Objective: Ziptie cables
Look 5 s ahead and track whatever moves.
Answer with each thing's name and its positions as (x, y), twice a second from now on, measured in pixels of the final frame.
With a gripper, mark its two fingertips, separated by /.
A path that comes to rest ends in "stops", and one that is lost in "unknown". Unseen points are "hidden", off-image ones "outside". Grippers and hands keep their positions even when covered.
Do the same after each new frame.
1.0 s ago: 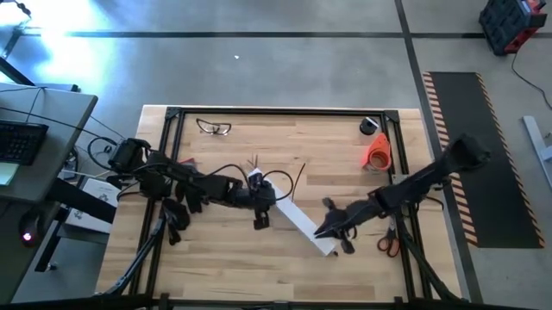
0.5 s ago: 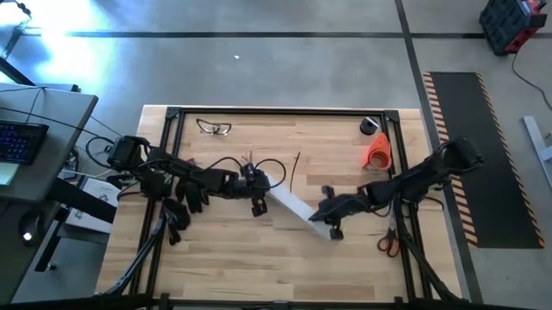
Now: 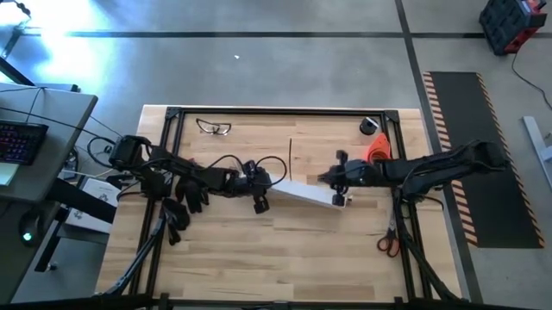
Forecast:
robot's left gripper: (270, 185)/(270, 185) (263, 181)/(263, 181) (262, 178)/(262, 178) (238, 162)/(238, 162) (220, 156)/(220, 156) (218, 152)/(218, 152) (219, 154)/(219, 154) (219, 154)/(219, 154) (219, 154)/(219, 154) (220, 156)/(220, 156) (212, 147)/(212, 147)
robot's right gripper: (318, 178)/(319, 176) (316, 201)/(316, 200) (319, 190)/(319, 188) (334, 171)/(334, 170) (347, 172)/(347, 170) (345, 177)/(345, 175) (345, 184)/(345, 184) (346, 166)/(346, 166) stops

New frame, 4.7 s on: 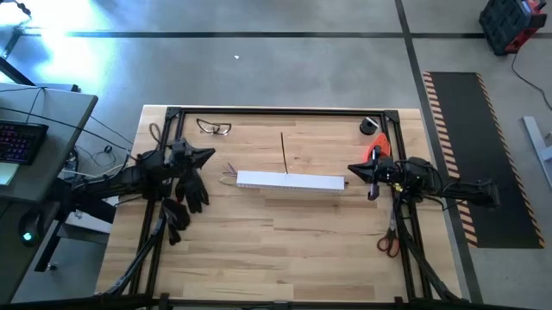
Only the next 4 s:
robot's left gripper: (216, 151)/(216, 151) (213, 149)/(213, 149) (215, 155)/(215, 155) (215, 155)/(215, 155) (217, 165)/(217, 165) stops

